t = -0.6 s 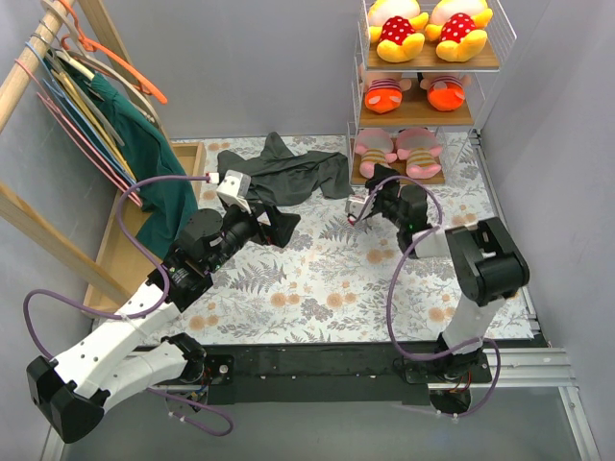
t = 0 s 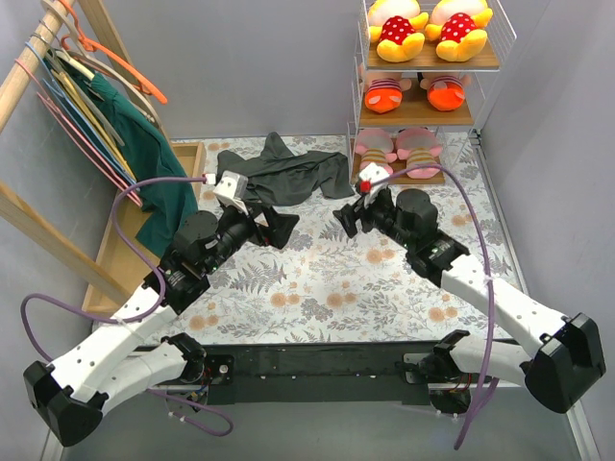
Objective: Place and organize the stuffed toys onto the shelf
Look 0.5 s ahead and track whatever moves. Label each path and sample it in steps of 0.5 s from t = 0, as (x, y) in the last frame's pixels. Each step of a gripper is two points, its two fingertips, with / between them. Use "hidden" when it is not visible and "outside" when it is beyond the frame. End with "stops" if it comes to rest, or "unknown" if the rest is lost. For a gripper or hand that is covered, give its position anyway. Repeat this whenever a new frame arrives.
robot's right gripper: (333, 211)/(354, 191) (341, 227)/(368, 219)

